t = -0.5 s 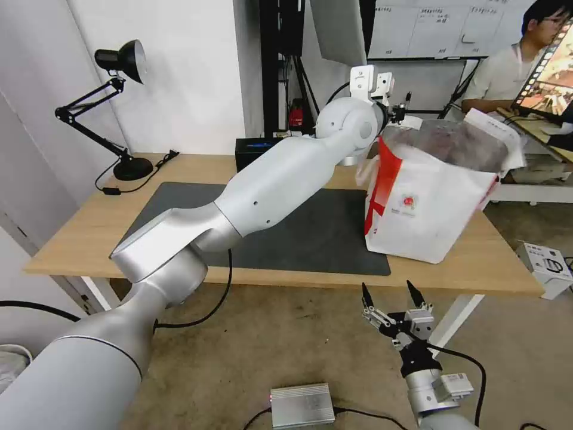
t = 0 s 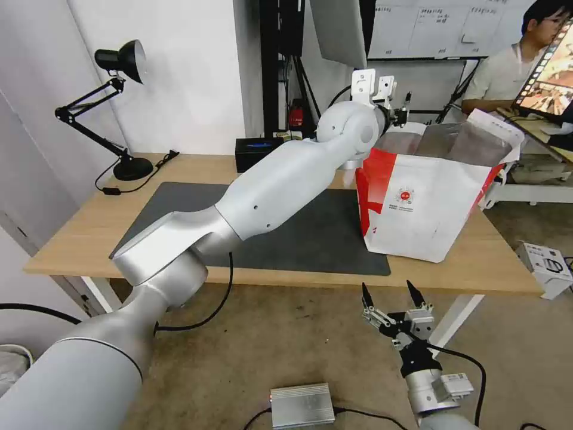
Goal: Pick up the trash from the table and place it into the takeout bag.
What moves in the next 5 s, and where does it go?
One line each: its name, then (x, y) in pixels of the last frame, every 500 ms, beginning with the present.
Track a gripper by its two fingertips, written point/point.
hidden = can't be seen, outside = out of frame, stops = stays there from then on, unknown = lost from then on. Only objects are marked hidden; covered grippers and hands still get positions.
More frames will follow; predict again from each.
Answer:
robot's left gripper: (392, 112)/(409, 111) (385, 116)/(423, 118) (370, 118)/(408, 130) (338, 123)/(374, 133) (303, 138)/(336, 148) (267, 159)/(300, 169) (204, 193)/(240, 203) (170, 231)/(209, 235) (165, 245)/(206, 249) (165, 254)/(206, 260) (167, 258)/(208, 265)

